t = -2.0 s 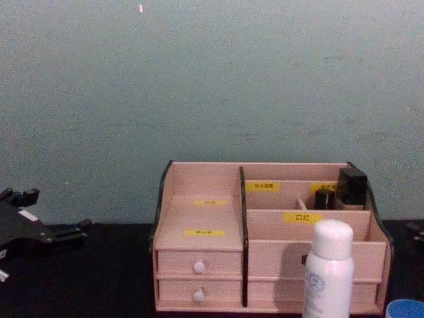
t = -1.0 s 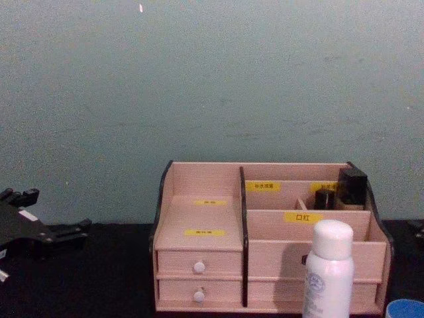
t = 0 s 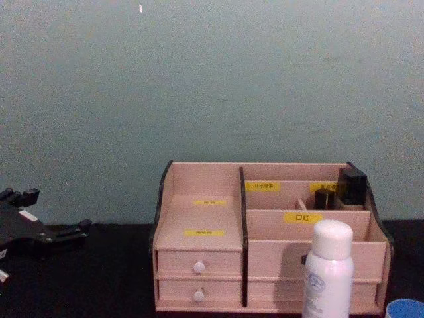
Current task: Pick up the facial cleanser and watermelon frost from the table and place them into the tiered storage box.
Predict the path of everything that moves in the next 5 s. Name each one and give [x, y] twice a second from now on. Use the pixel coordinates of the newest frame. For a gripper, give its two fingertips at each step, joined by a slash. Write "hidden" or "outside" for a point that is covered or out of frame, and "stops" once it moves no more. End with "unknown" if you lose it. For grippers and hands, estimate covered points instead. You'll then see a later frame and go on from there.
right gripper: outside [411, 244]/[423, 209] [394, 281]/[414, 230] [369, 303]/[391, 253] [350, 308]/[372, 260] [333, 309]/[355, 265] [320, 306]/[343, 262] [312, 303]/[335, 261] [310, 303]/[333, 262] [310, 301]/[332, 263] [311, 297]/[332, 265]

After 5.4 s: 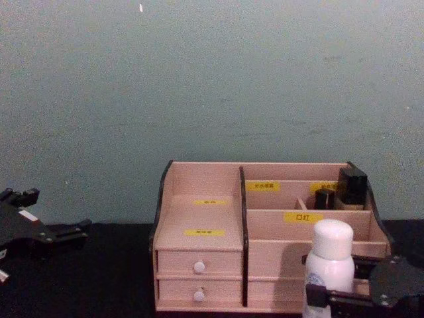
white spray bottle: [329, 285] [329, 263] [327, 202] [320, 159] [309, 134] [299, 144] [288, 154] [282, 165] [281, 176] [280, 179] [280, 181]
right gripper: [312, 295]/[332, 267] [313, 272]/[335, 245] [312, 202]/[336, 184] [304, 155]/[329, 141] [293, 131]/[317, 119] [284, 140]/[307, 127] [274, 148]/[297, 136] [267, 159]/[290, 147] [265, 171]/[289, 159] stops

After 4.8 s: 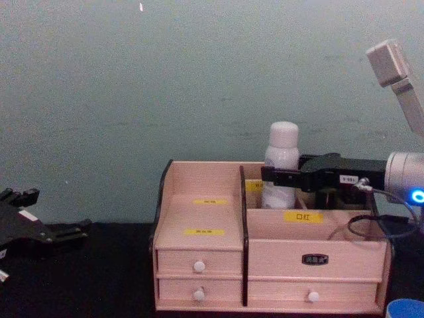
white spray bottle: [280, 179] [279, 183] [277, 188] stops
right gripper: [265, 174]/[288, 162] [266, 171]/[291, 157] [267, 168]/[295, 152] [288, 161]/[316, 141] [331, 179]/[360, 154] [375, 224]/[401, 194] [395, 273]/[420, 240] [399, 306]/[423, 271] outside outside outside

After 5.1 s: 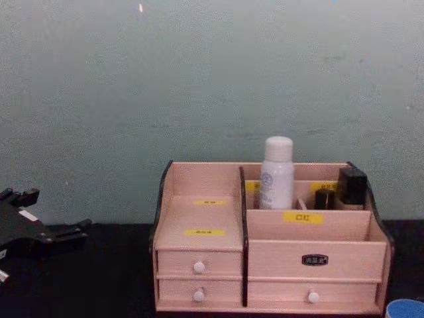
clear jar with blue lid: [405, 313] [405, 313] [405, 314] [404, 314] [403, 315] [401, 316] [386, 311] [349, 287] [304, 255] [278, 239] [252, 222]
right gripper: outside outside outside outside outside outside [376, 312]/[396, 279] [349, 290]/[368, 258] [303, 253]/[321, 222] [276, 236]/[295, 207] [249, 219]/[268, 193]

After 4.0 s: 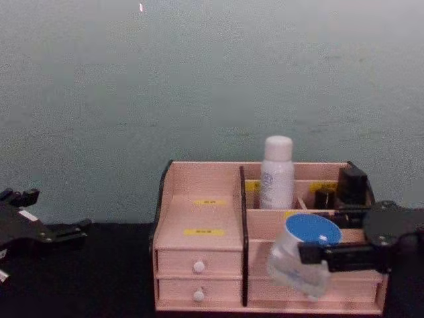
clear jar with blue lid: [304, 255] [278, 239] [252, 222] [228, 208] [217, 206] [209, 203] [205, 202] [204, 202] [204, 203] [204, 203] [204, 207]
right gripper: [303, 253]/[321, 222] [276, 236]/[295, 207] [249, 219]/[268, 193] [224, 203]/[244, 179] [212, 198]/[233, 177] [203, 196]/[224, 176] [200, 195]/[220, 177] [198, 196]/[219, 179] stops

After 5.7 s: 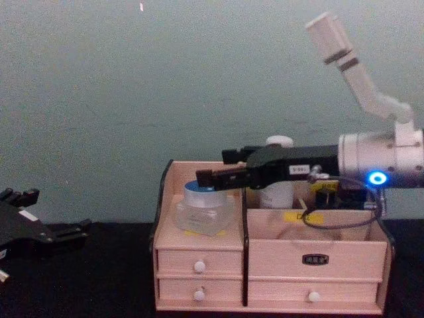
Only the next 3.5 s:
right gripper: [201, 178]/[226, 156] [238, 145]/[262, 125] [315, 123]/[329, 104] [392, 100]/[397, 84] outside outside outside outside

